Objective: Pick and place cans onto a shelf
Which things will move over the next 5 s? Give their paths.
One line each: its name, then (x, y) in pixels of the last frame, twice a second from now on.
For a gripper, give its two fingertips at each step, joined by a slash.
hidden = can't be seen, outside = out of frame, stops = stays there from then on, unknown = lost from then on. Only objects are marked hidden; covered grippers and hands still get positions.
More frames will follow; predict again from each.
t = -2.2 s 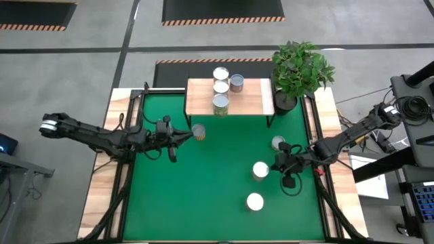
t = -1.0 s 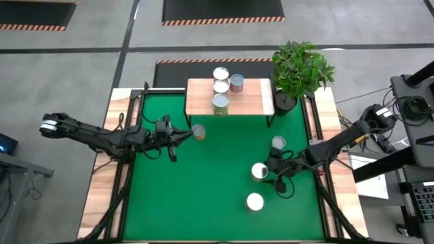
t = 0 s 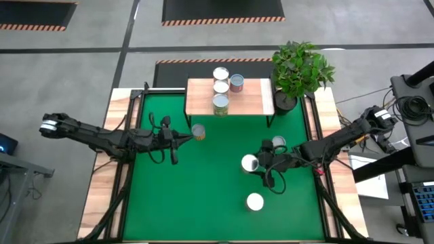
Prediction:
green-labelled can: (250, 164) (237, 157) (218, 146) (200, 133) (187, 108) (190, 95) (191, 97) (194, 99) (200, 101) (204, 102) (205, 102)
robot's left gripper: (192, 137)/(192, 137) (187, 128)/(187, 128) (178, 121)/(178, 121) (166, 111)/(166, 111) (160, 108)/(160, 108) (159, 108)/(159, 108) (159, 108)/(159, 108) (159, 108)/(159, 108) (160, 108)/(160, 108) (165, 112)/(165, 112) (175, 117)/(175, 117)
robot's right gripper: (249, 171)/(249, 159) (238, 163)/(238, 149) (221, 152)/(220, 137) (202, 138)/(202, 124) (187, 109)/(191, 95) (191, 100)/(195, 88) (193, 104)/(197, 90) (193, 103)/(198, 89) (201, 99)/(206, 83) (214, 128)/(216, 110) (229, 151)/(229, 134)

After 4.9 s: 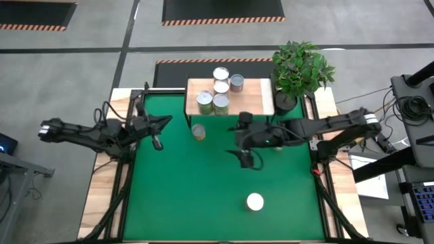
robot's left gripper: (172, 117)/(172, 117) (192, 121)/(192, 121) (201, 103)/(201, 103) (197, 95)/(197, 95) (201, 98)/(201, 98) (201, 98)/(201, 98) (194, 90)/(194, 90) (202, 100)/(202, 100) (197, 96)/(197, 96) (200, 97)/(200, 97) (197, 94)/(197, 94)
robot's right gripper: (226, 149)/(226, 131) (243, 150)/(242, 132) (248, 149)/(248, 131) stops

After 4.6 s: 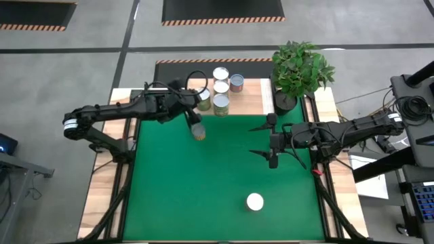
green-labelled can: (203, 100) (202, 99) (201, 99) (200, 99) (200, 99) (201, 98) (202, 94) (203, 89) (205, 86) (203, 88) (203, 89)
robot's left gripper: (197, 95)/(197, 95) (199, 96)/(199, 96) (196, 96)/(196, 96) (196, 90)/(196, 90) (202, 93)/(202, 93) (199, 91)/(199, 91) (199, 88)/(199, 88) (200, 79)/(200, 79) (200, 75)/(200, 75) (200, 79)/(200, 79) (201, 81)/(201, 81)

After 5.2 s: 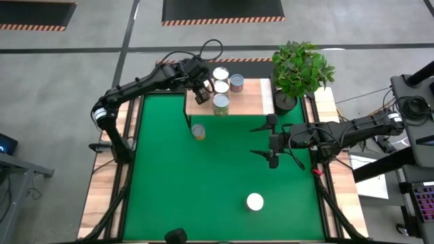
orange-labelled can: (254, 202) (254, 202) (254, 202) (254, 202) (254, 202) (254, 202) (254, 202) (254, 202) (254, 202) (247, 197) (241, 191)
robot's left gripper: (201, 82)/(201, 82) (201, 82)/(201, 82) (201, 84)/(201, 84) (203, 87)/(203, 87) (203, 84)/(203, 84) (212, 117)/(212, 117) (204, 153)/(204, 153) (204, 155)/(204, 155) (206, 153)/(206, 153) (206, 150)/(206, 150) (210, 168)/(210, 168)
robot's right gripper: (249, 150)/(249, 132) (249, 150)/(249, 132) (249, 150)/(249, 132) (249, 150)/(249, 132) (249, 150)/(249, 132) (250, 150)/(249, 133) (250, 160)/(250, 145) (271, 184)/(272, 169) (267, 203)/(265, 188) (254, 208)/(251, 193) (239, 198)/(237, 183)

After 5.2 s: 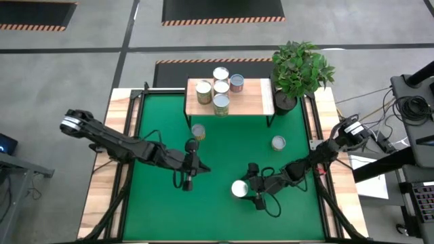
orange-labelled can: (239, 190) (235, 177) (231, 165) (227, 152) (227, 154) (227, 155) (226, 152) (222, 145) (210, 131) (194, 117) (196, 115)
robot's left gripper: (210, 171)/(210, 171) (213, 170)/(213, 170) (215, 168)/(215, 170) (214, 146)/(217, 162) (217, 147)/(221, 164) (220, 147)/(224, 162) (220, 145)/(224, 159) (217, 141)/(221, 155) (202, 126)/(209, 138) (185, 117)/(197, 124) (190, 116)/(201, 121)
robot's right gripper: (239, 198)/(237, 183) (238, 192)/(236, 178) (230, 172)/(227, 158) (227, 159)/(226, 145) (227, 161)/(225, 146) (227, 161)/(224, 146) (227, 162)/(224, 144) (231, 158)/(229, 139) (232, 154)/(231, 134) stops

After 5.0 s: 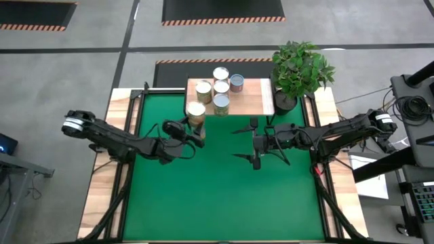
orange-labelled can: (196, 115) (201, 109) stops
robot's left gripper: (190, 116)/(201, 121) (195, 110)/(207, 115) (195, 109)/(206, 114) (194, 107)/(206, 113) (193, 107)/(206, 112) (193, 107)/(206, 112) (194, 108)/(207, 114) (195, 108)/(209, 113) (195, 107)/(209, 114) (194, 106)/(208, 114) (192, 110)/(205, 121)

